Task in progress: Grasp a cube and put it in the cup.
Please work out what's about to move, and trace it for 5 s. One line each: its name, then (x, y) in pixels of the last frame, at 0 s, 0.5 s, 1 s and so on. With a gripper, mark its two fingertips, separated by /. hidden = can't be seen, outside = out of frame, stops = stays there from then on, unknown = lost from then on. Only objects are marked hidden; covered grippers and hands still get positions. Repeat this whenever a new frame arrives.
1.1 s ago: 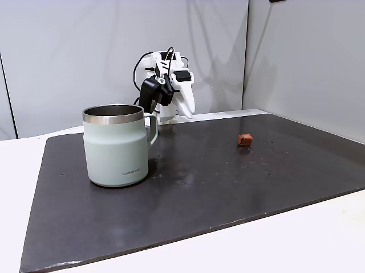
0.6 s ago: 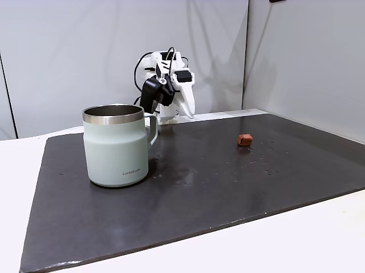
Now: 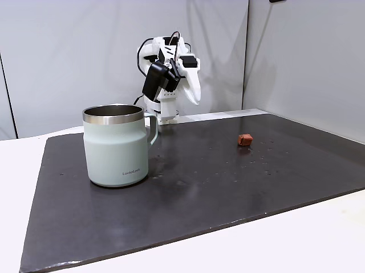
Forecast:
small red-brown cube: (245, 140) (245, 140) (245, 140) (245, 140) (245, 140) (245, 140) (245, 140) (247, 131) (251, 116) (235, 92) (206, 71)
white robot gripper: (199, 101)/(197, 105) (221, 92)/(219, 95) (240, 107)/(237, 108) (247, 124)/(244, 124) (247, 133)/(240, 130) (254, 139)/(241, 132) (255, 145)/(240, 136) (254, 138)/(242, 130) (256, 121)/(247, 116) (239, 94)/(232, 91) (208, 72)/(204, 69)

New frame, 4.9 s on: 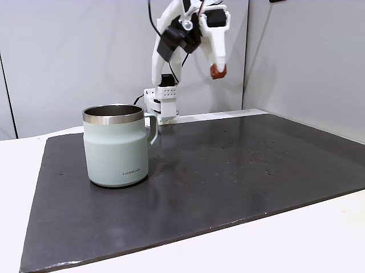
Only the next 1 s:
small red-brown cube: (218, 71) (157, 72) (122, 85)
white robot gripper: (221, 72)/(216, 69) (157, 72)/(157, 70) (121, 85)/(124, 82)

